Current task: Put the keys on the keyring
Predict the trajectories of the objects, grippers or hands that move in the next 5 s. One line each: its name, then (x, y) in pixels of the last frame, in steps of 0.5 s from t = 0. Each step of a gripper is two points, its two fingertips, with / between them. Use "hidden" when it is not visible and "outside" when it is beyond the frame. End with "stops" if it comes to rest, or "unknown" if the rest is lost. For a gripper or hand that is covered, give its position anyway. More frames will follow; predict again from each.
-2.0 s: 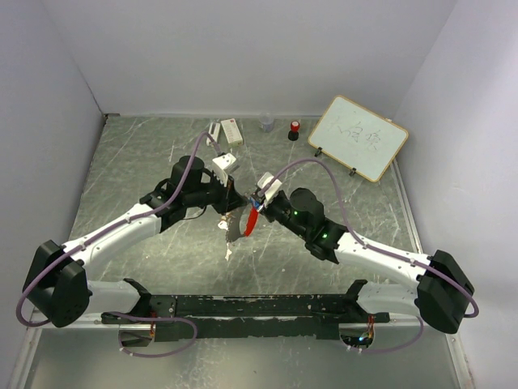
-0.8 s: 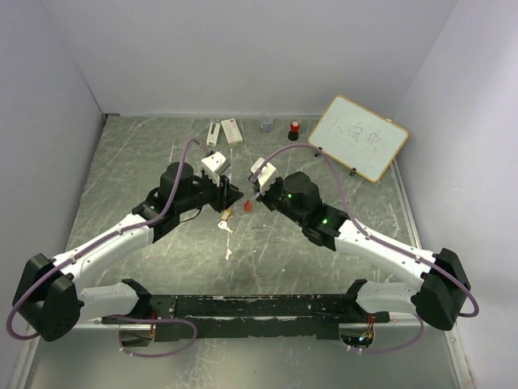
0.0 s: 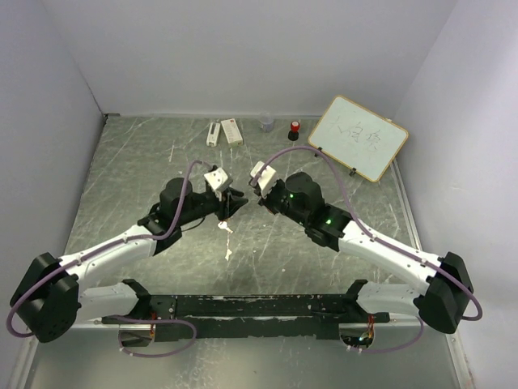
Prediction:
metal keyring plate with red handle: hidden (248, 213) (257, 209) (257, 211) (253, 212) (248, 217) (256, 208) (254, 206) (265, 209) (269, 211) (261, 211)
robot's left gripper: (244, 194)/(248, 200) (242, 195)/(244, 200) (247, 196)/(248, 199) (249, 196)/(250, 198) (250, 196)/(250, 196) (248, 194)/(248, 194) (245, 193)/(245, 193) (243, 187)/(247, 193) (254, 189)/(257, 195) (256, 192)/(259, 198) (257, 193)/(260, 199)

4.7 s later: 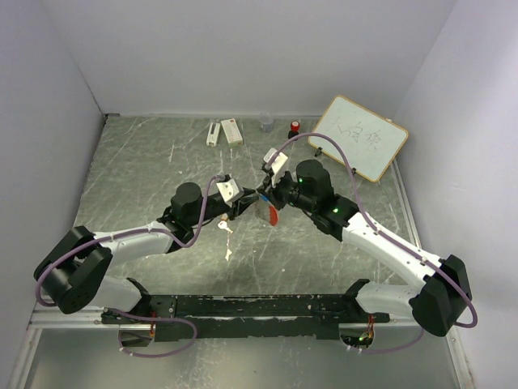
metal keyring plate with red handle: (267, 211) (258, 211) (250, 211) (250, 209) (255, 209) (254, 206) (258, 203) (267, 202) (264, 201) stops
key with blue tag: (264, 198) (261, 199) (258, 201) (255, 198) (253, 198) (253, 198) (257, 191) (265, 185) stops
robot's left gripper: (256, 192)/(259, 198) (259, 194)/(260, 196) (258, 193)/(258, 193) (251, 186)/(251, 186) (249, 187)/(249, 187) (247, 187)/(247, 187) (236, 165)/(250, 180) (239, 165)/(250, 176) (248, 174)/(256, 186) (251, 175)/(259, 186) (255, 175)/(261, 185)
robot's right gripper: (257, 189)/(258, 188) (257, 190)/(257, 190) (258, 189)/(259, 188) (257, 183)/(258, 182) (255, 185)/(256, 184) (251, 186)/(252, 185) (255, 181)/(256, 180) (260, 172)/(261, 172) (260, 174)/(261, 173) stops

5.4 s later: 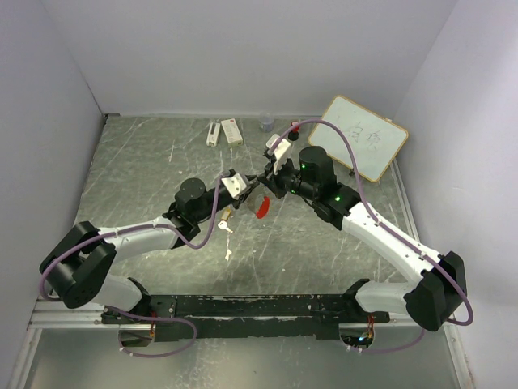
metal keyring plate with red handle: (259, 203) (261, 202) (261, 200) (259, 199) (263, 201) (264, 202) (253, 194) (249, 184) (257, 186) (265, 191) (274, 199)
key with blue tag: (265, 185) (263, 186) (260, 187) (260, 187) (263, 187) (266, 186) (258, 178) (256, 172) (274, 185) (286, 201) (296, 214)
robot's left gripper: (258, 177)/(261, 182) (259, 181)/(259, 181) (254, 180)/(254, 180) (254, 180)/(254, 180) (255, 180)/(255, 180) (246, 164)/(261, 184) (212, 159)/(238, 169) (202, 161)/(229, 168) (201, 162)/(228, 168) (202, 163)/(229, 169) (204, 165)/(230, 171)
robot's right gripper: (258, 178)/(259, 177) (261, 178)/(262, 177) (263, 177)/(263, 176) (262, 177)/(263, 176) (262, 177)/(263, 176) (262, 177)/(263, 176) (255, 176)/(256, 175) (243, 153)/(243, 152) (272, 181)/(273, 181) (287, 186)/(288, 186) (293, 191)/(304, 190)

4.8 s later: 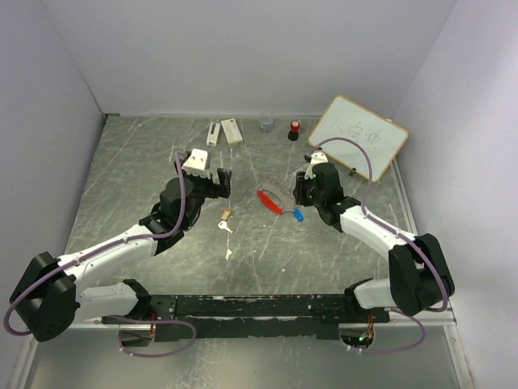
metal keyring plate with red handle: (274, 199) (274, 199) (274, 199) (274, 199) (276, 201) (267, 190) (259, 194) (257, 201) (258, 195) (266, 200) (263, 200)
key with blue tag: (296, 214) (296, 215) (295, 215) (295, 215) (296, 217) (279, 196) (257, 202) (260, 219) (273, 207) (265, 219) (268, 224)
robot's left gripper: (203, 164)/(230, 170) (205, 167)/(231, 173) (199, 166)/(225, 169) (197, 165)/(223, 168) (198, 165)/(223, 168) (204, 167)/(227, 174) (212, 166)/(232, 176) (216, 166)/(234, 177) (216, 171)/(233, 179) (211, 201)/(227, 201) (212, 223)/(227, 220)
robot's right gripper: (294, 192)/(301, 191) (270, 178)/(281, 175) (259, 184)/(267, 180) (260, 181)/(266, 178) (264, 178)/(265, 177) (273, 164)/(274, 164) (263, 185)/(264, 184) (261, 179)/(261, 178) (264, 175)/(264, 174) (269, 178)/(269, 177) (270, 180)/(270, 179)

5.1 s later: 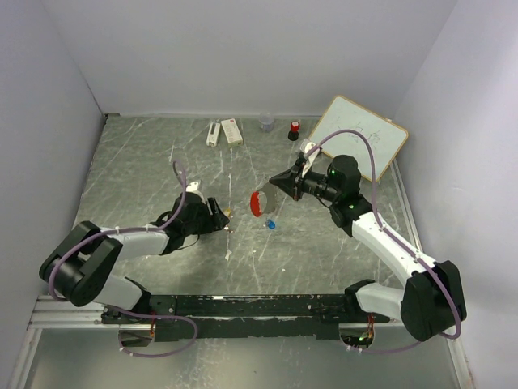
metal keyring plate with red handle: (262, 200) (265, 197) (269, 199) (263, 200) (259, 201) (253, 203) (244, 204) (242, 203) (241, 200) (243, 200) (244, 203)
key with blue tag: (270, 224) (276, 212) (262, 201) (266, 211) (267, 215) (260, 217) (247, 217) (244, 213) (250, 208) (255, 213) (254, 214)
key with yellow tag: (225, 221) (227, 220) (228, 221) (227, 220) (230, 200) (233, 189) (238, 189) (242, 191) stops
robot's left gripper: (214, 222)/(228, 219) (220, 220)/(230, 218) (222, 222)/(225, 221) (222, 221)/(222, 221) (223, 193)/(223, 193) (229, 183)/(229, 183) (237, 187)/(237, 187) (243, 191)/(243, 191) (241, 188)/(241, 188) stops
robot's right gripper: (270, 180)/(270, 179) (270, 180)/(271, 179) (270, 179)/(271, 178) (270, 180)/(271, 179) (268, 186)/(268, 185) (256, 186)/(257, 185) (250, 182)/(250, 181) (247, 180)/(248, 179) stops

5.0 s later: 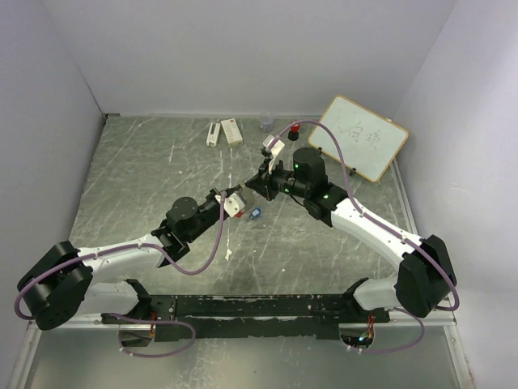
metal keyring plate with red handle: (244, 203) (244, 205) (244, 206) (244, 200) (246, 196) (249, 192) (252, 193) (257, 195) stops
key with blue tag: (254, 214) (253, 211) (253, 211) (254, 209) (249, 209) (243, 209) (242, 214) (244, 220) (245, 216) (246, 217) (248, 222)
robot's left gripper: (241, 186)/(241, 186) (241, 185)/(241, 185) (240, 183)/(240, 183) (242, 179)/(242, 179) (242, 172)/(242, 172) (242, 173)/(242, 173) (245, 175)/(245, 175) (248, 178)/(248, 178) (249, 179)/(249, 179) stops
robot's right gripper: (245, 184)/(246, 183) (246, 185)/(246, 184) (246, 185)/(247, 184) (247, 181)/(248, 180) (246, 178)/(251, 172) (262, 178)/(269, 171) (255, 187)/(266, 173) (254, 191)/(261, 177) (255, 182)/(258, 176) stops

